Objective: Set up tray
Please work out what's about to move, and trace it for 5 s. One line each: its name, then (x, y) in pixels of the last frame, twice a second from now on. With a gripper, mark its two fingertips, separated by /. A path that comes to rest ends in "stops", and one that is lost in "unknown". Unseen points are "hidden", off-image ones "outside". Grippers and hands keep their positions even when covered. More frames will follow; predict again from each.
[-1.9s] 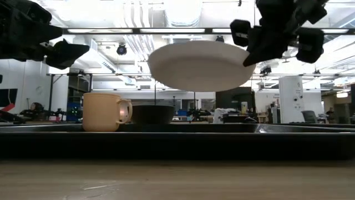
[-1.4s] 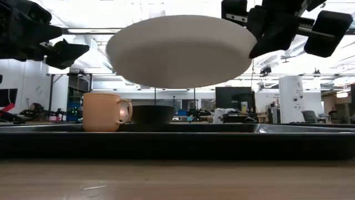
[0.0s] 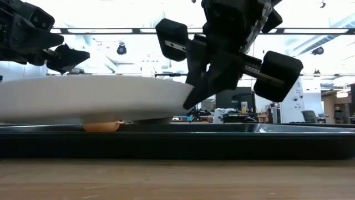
white plate: (88, 100) (78, 112) (74, 109) (73, 108) (75, 116) (78, 125) (80, 131) stops
robot's right gripper: (183, 106)/(183, 106) (175, 116)/(175, 116) (171, 114)/(171, 114) (169, 114)/(169, 114) (168, 113)/(167, 112) (169, 113)/(158, 107) (176, 115)/(160, 106) (181, 115)/(168, 111) (189, 98)/(179, 95) (189, 92)/(180, 89) (193, 94)/(185, 92)

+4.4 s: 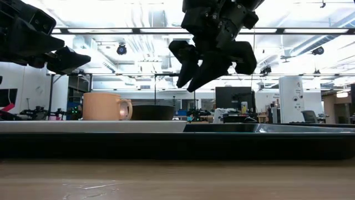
dark green bowl: (152, 117) (152, 117) (152, 117) (152, 117) (152, 117) (152, 117) (153, 117) (154, 116) (156, 111) (160, 103) (162, 103)
robot's left gripper: (88, 61)/(69, 50) (88, 62)/(69, 51) (88, 62)/(69, 51) (88, 62)/(69, 51) (88, 65)/(69, 54) (88, 67)/(69, 57) (88, 68)/(69, 57) (88, 68)/(69, 58) (88, 68)/(69, 57) (88, 69)/(69, 59) (88, 70)/(68, 60)
robot's right gripper: (189, 91)/(180, 88) (192, 93)/(184, 92) (187, 93)/(180, 91) (177, 95)/(173, 92) (167, 95)/(163, 92) (165, 111)/(161, 108) (167, 112)/(164, 110) (166, 112)/(165, 111) (167, 105)/(167, 105) (169, 96)/(169, 96) (174, 98)/(174, 98)

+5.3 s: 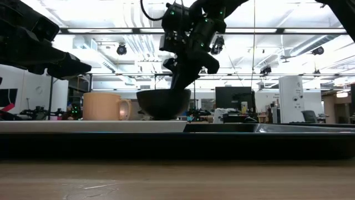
dark green bowl: (164, 104) (168, 94) (164, 85) (149, 78) (140, 64) (129, 73) (114, 90) (104, 101) (102, 101) (100, 102) (98, 103)
robot's right gripper: (172, 95)/(172, 95) (174, 84)/(174, 84) (178, 74)/(178, 74) (169, 66)/(169, 66) (162, 53)/(162, 54) (149, 62)/(149, 62) (136, 83)/(135, 83) (134, 93)/(134, 93) (130, 88)/(130, 88) (132, 87)/(126, 87) (134, 81)/(124, 81)

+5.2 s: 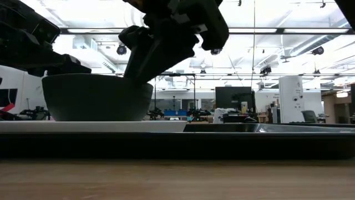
robot's right gripper: (141, 80)/(130, 81) (190, 80)/(178, 84) (253, 103)/(244, 106) (262, 85)/(260, 87) (290, 106)/(292, 107) (295, 111)/(298, 112) (245, 83)/(245, 87) (224, 71)/(224, 73) (230, 55)/(230, 55) (254, 51)/(254, 51) (273, 49)/(273, 49)

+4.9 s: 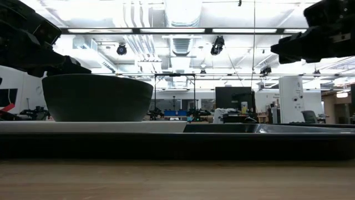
robot's left gripper: (87, 75)/(68, 64) (87, 75)/(68, 64) (88, 73)/(71, 58) (90, 66)/(74, 49) (90, 66)/(75, 47) (85, 54)/(64, 26) (80, 64)/(63, 33) (57, 60)/(44, 15) (24, 42)/outside outside outside
robot's right gripper: (270, 49)/(270, 49) (277, 48)/(277, 48) (277, 51)/(277, 51) stops

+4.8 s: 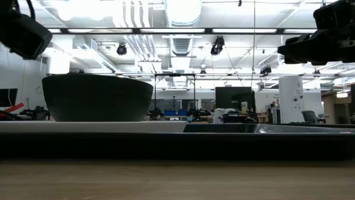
white plate: (80, 131) (80, 131) (80, 131) (80, 131) (80, 131) (80, 131) (80, 131) (81, 131) (87, 131) hidden (89, 131)
dark green bowl: (98, 103) (98, 103) (98, 103) (98, 103) (98, 103) (98, 103) (98, 103) (98, 103) hidden hidden (116, 104)
folded grey cloth napkin: hidden hidden hidden hidden hidden hidden (14, 51) (48, 71) (105, 68) (150, 84) (204, 83)
robot's left gripper: outside outside outside outside outside outside outside outside outside (188, 14)/(188, 14) (226, 10)/(226, 10)

